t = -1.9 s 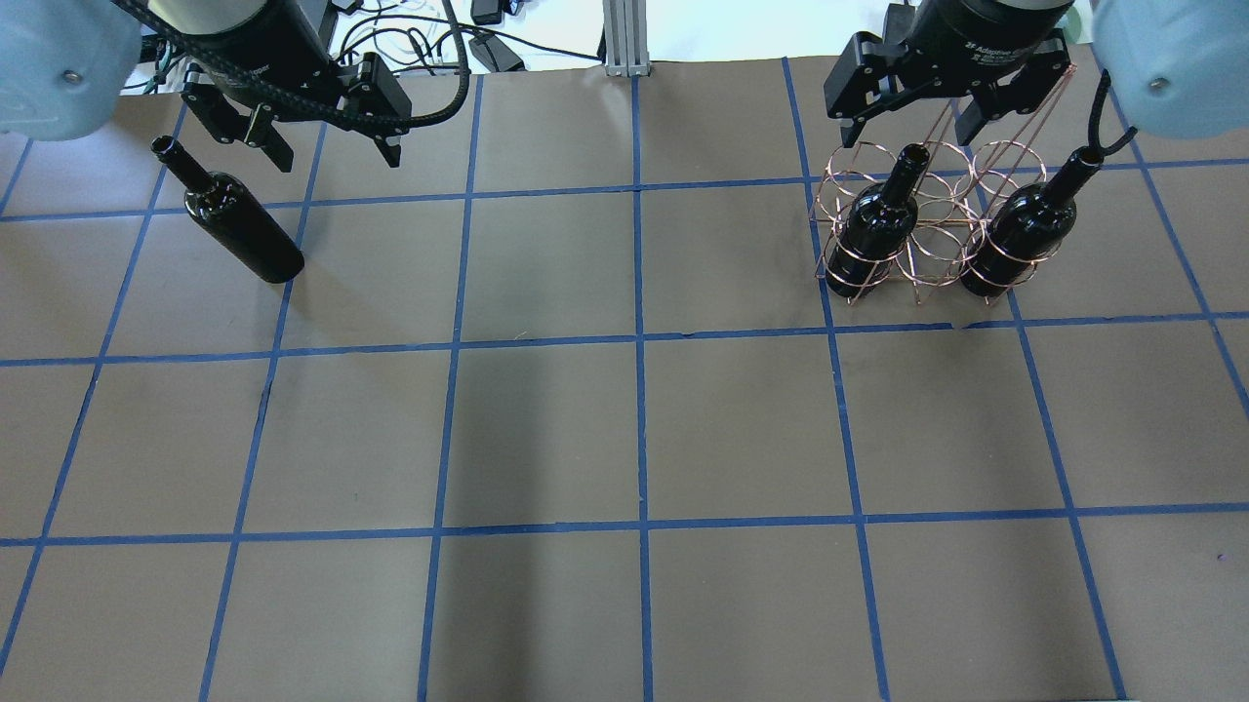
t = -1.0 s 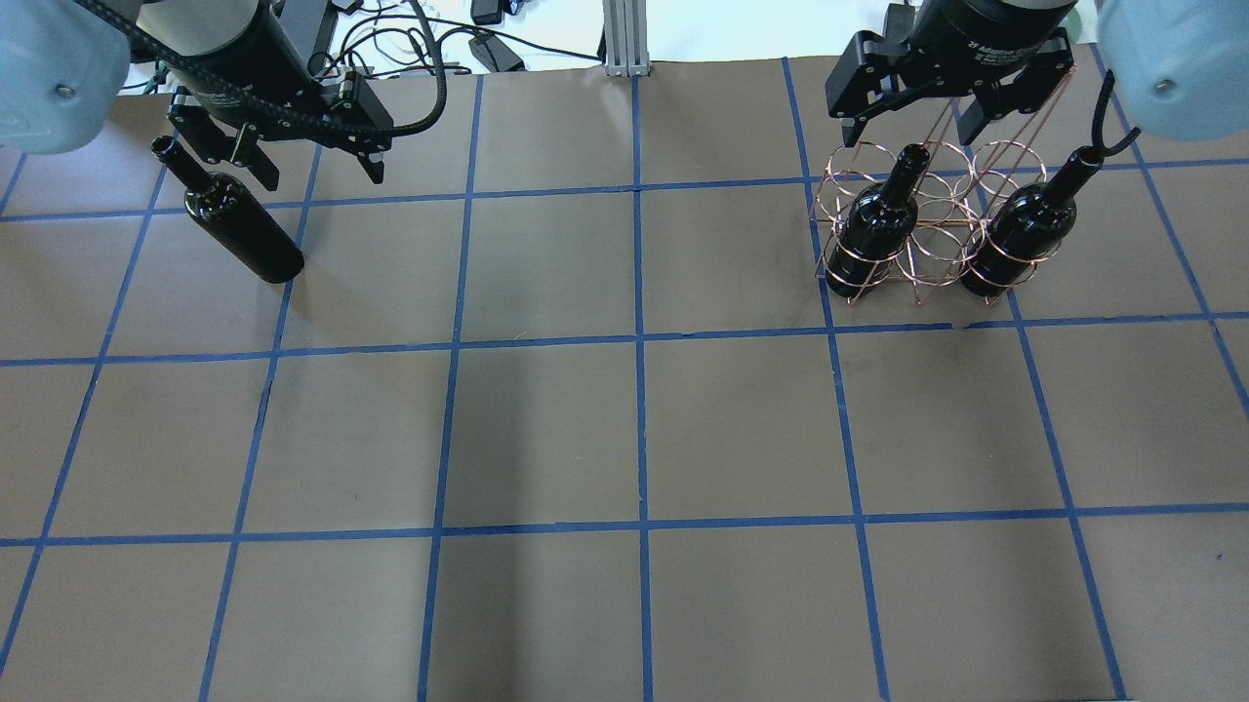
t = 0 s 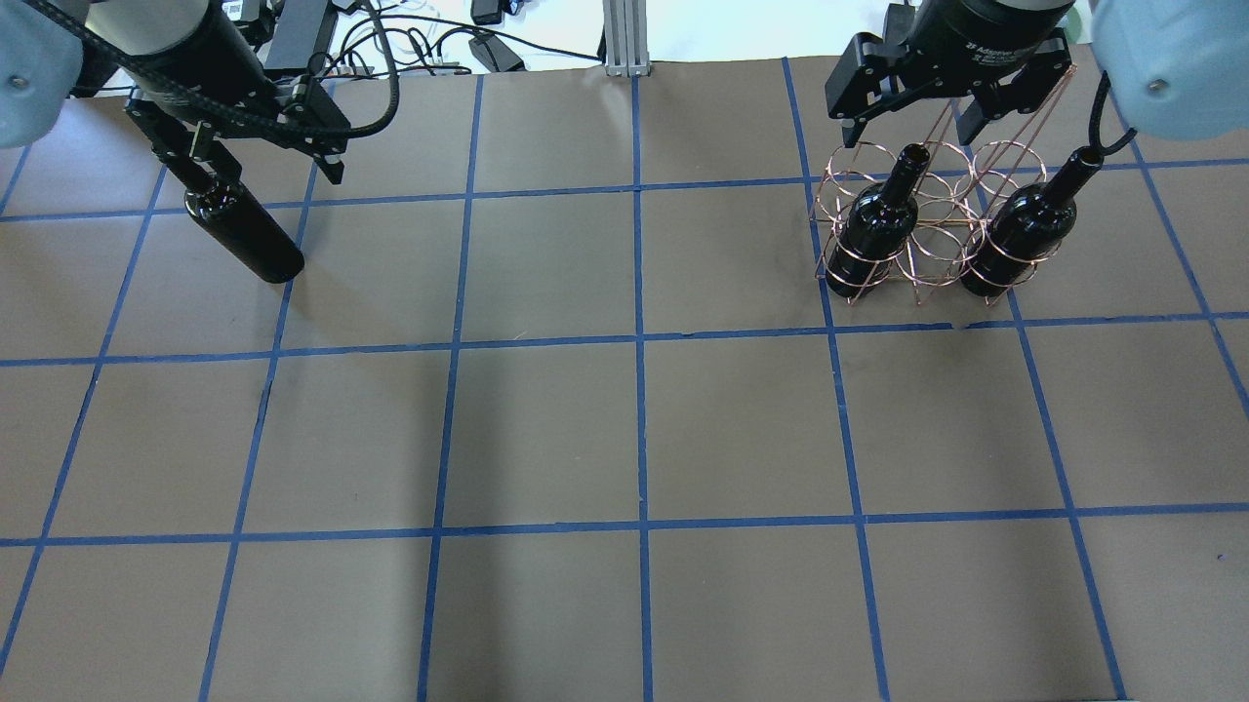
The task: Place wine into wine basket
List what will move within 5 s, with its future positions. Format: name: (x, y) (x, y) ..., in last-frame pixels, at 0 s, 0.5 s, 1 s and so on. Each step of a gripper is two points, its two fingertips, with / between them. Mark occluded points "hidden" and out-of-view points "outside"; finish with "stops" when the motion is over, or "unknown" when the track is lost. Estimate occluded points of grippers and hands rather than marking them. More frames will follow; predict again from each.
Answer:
dark wine bottle: (240, 222) (240, 222) (240, 222) (240, 222) (238, 221) (239, 221) (240, 222) (241, 222) (242, 222) (300, 210) (386, 191)
robot's left gripper: (242, 177)/(336, 175) (95, 148)/(179, 164) (104, 133)/(179, 153) (111, 158)/(180, 171) (120, 165)/(185, 170) (133, 161)/(197, 157) (141, 162)/(203, 156) (158, 161)/(196, 158) (172, 158)/(199, 155) (186, 141)/(210, 139) (337, 116)/(366, 113)
robot's right gripper: (852, 135)/(958, 133) (852, 144)/(958, 140) (848, 145)/(953, 143) (846, 144)/(950, 143) (846, 145)/(950, 143) (846, 146)/(951, 144) (847, 152)/(953, 150) (851, 186)/(959, 183) (853, 199)/(962, 196) stops

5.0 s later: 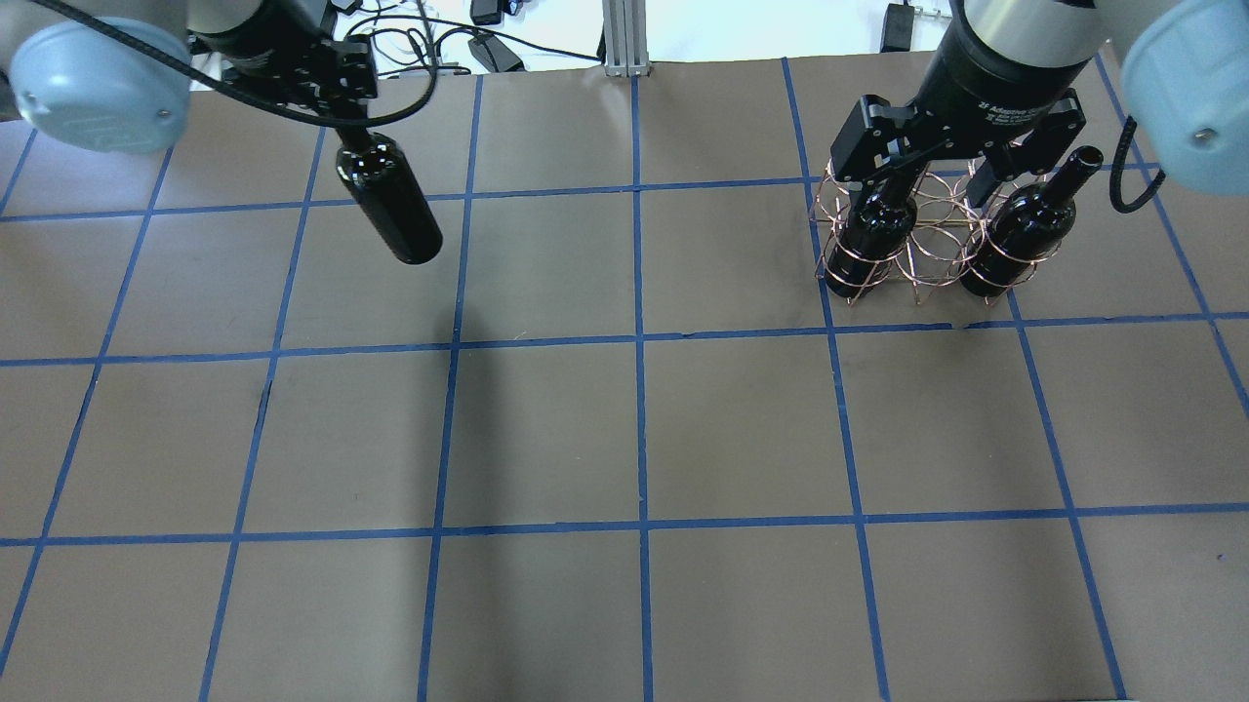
dark wine bottle: (386, 191) (512, 262) (581, 332) (601, 349) (601, 356) (603, 360) (605, 363) stops
robot's left gripper: (337, 116)/(366, 113) (493, 204)/(525, 199) (558, 278)/(591, 272) (577, 285)/(609, 279) (576, 300)/(607, 294) (579, 295)/(610, 289) (581, 304)/(611, 298) (580, 308)/(611, 302) (567, 310)/(622, 299) (551, 287)/(616, 273) (442, 196)/(533, 184)

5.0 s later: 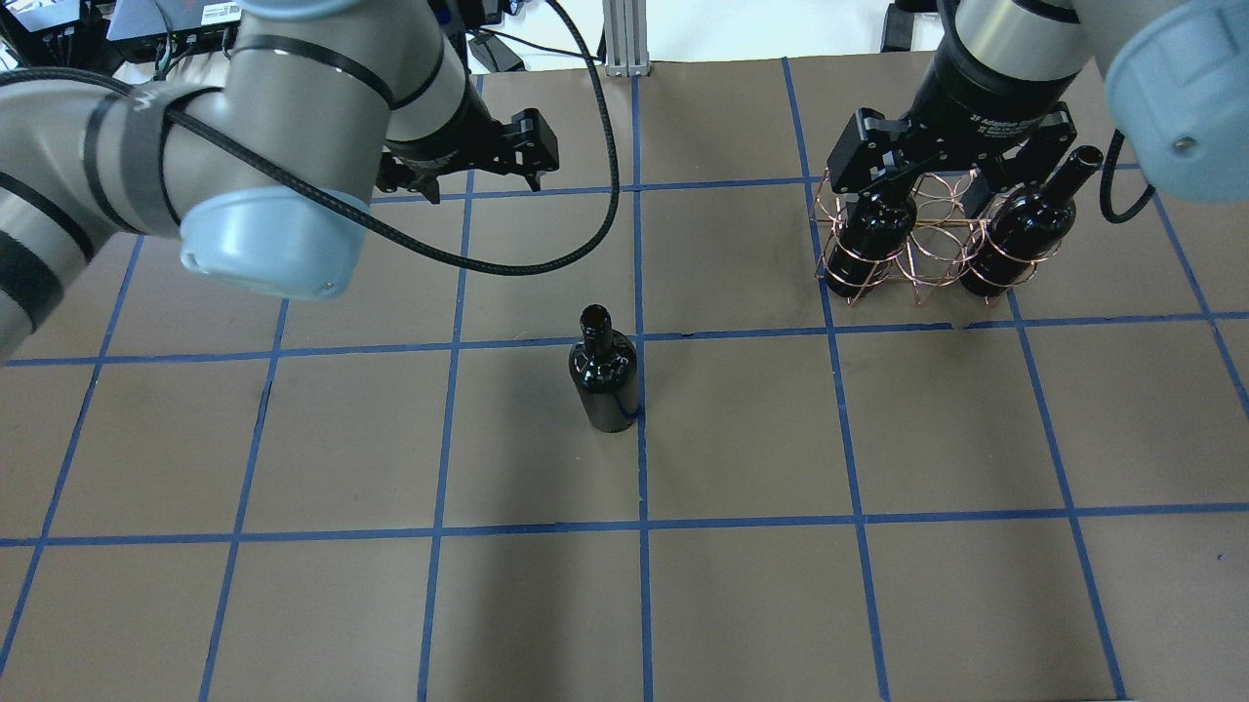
dark wine bottle: (605, 372) (605, 372) (605, 372) (605, 372) (605, 372) (606, 370) (607, 366) (611, 361) (690, 325) (818, 288) (946, 251)
robot's left gripper: (442, 196)/(533, 184) (342, 210)/(436, 214) (326, 211)/(420, 217) (324, 220)/(417, 226) stops
robot's right gripper: (854, 211)/(961, 208) (778, 222)/(880, 206) (648, 235)/(742, 210) (573, 284)/(664, 257) (560, 323)/(646, 295) (568, 335)/(646, 310) (581, 328)/(621, 316) (593, 311)/(623, 302) (691, 259)/(726, 249) (870, 210)/(912, 194) (993, 168)/(1035, 146)

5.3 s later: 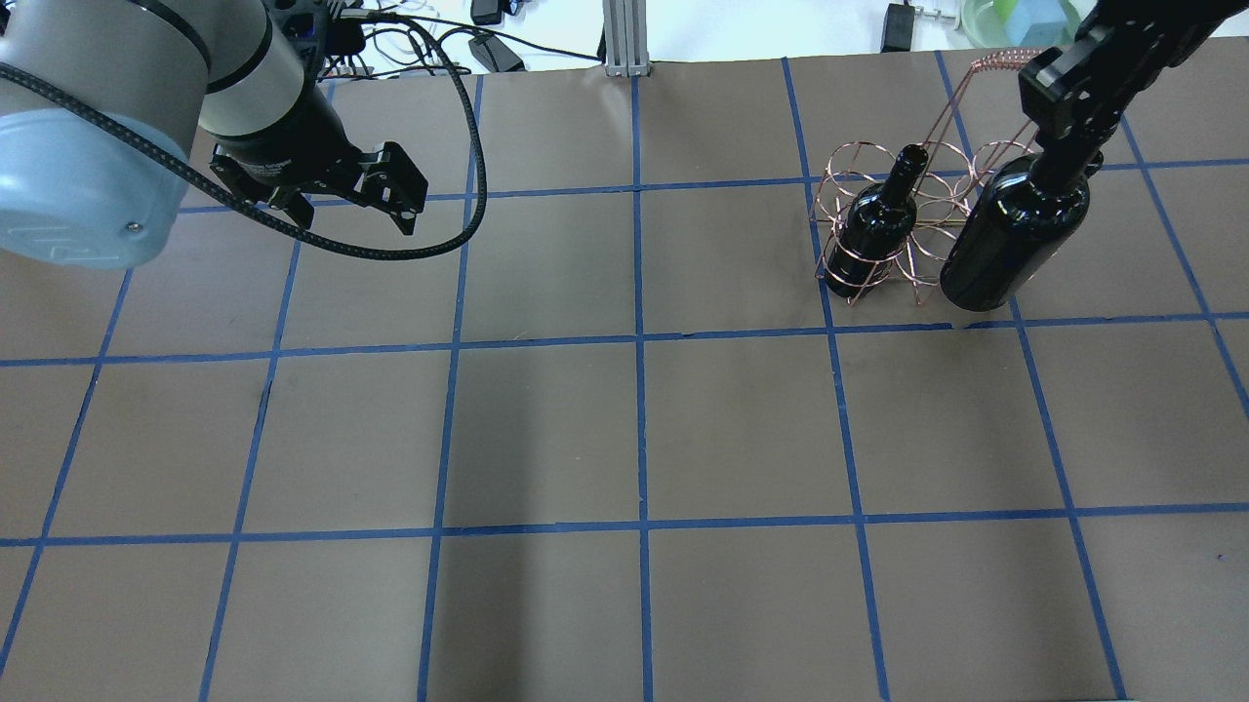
dark wine bottle: (1017, 230) (1016, 210) (1024, 192) (1010, 165) (998, 160) (989, 166) (986, 168) (982, 177) stops
robot's right gripper: (1047, 147)/(1087, 123) (1079, 119)/(1112, 97) (1086, 102)/(1114, 79) (1069, 76)/(1094, 53) (1053, 73)/(1076, 51) (1041, 81)/(1063, 60) (1033, 86)/(1055, 65) (1024, 95)/(1045, 74) (1031, 104)/(1052, 82) (1027, 100)/(1046, 78) (1016, 97)/(1035, 75)

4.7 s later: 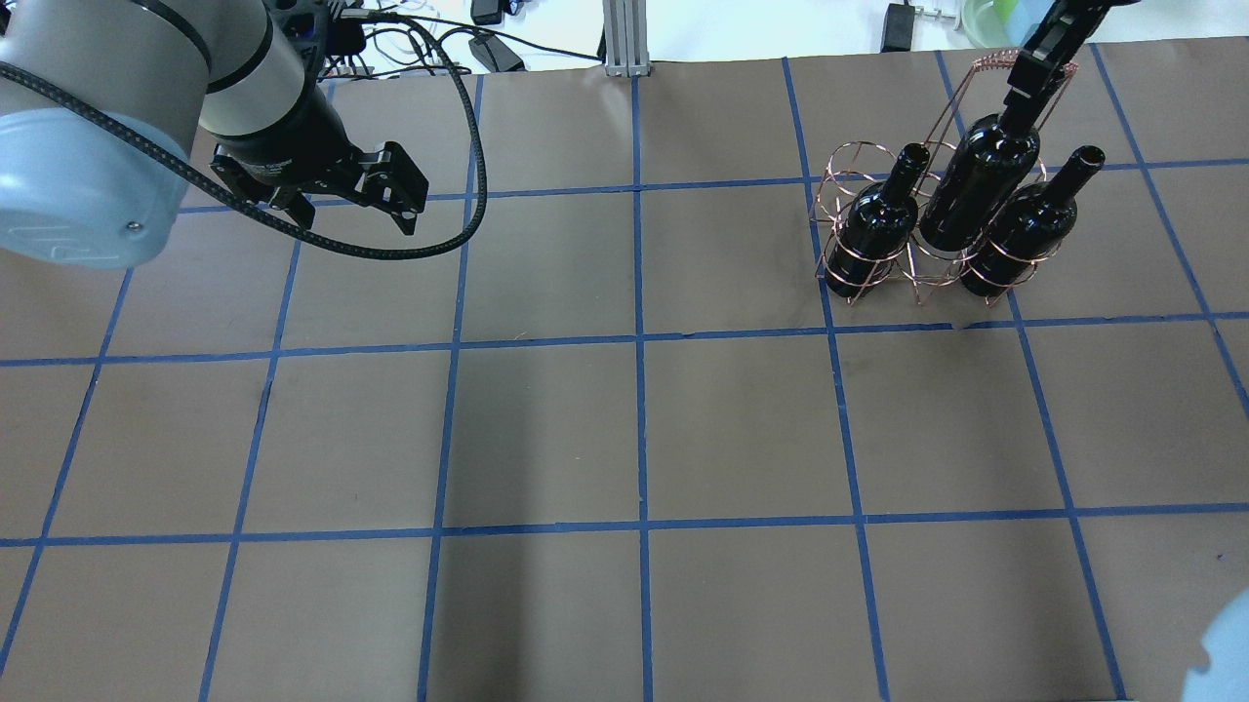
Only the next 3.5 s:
dark wine bottle: (982, 177) (972, 186) (958, 209) (949, 227) stops
robot's right gripper: (1022, 97)/(1042, 75) (1011, 101)/(1029, 80) (1002, 113)/(1020, 92) (997, 119)/(1039, 70) (1020, 102)/(1094, 45) (1007, 118)/(1119, 95) (919, 158)/(1035, 149) (907, 162)/(1022, 155)

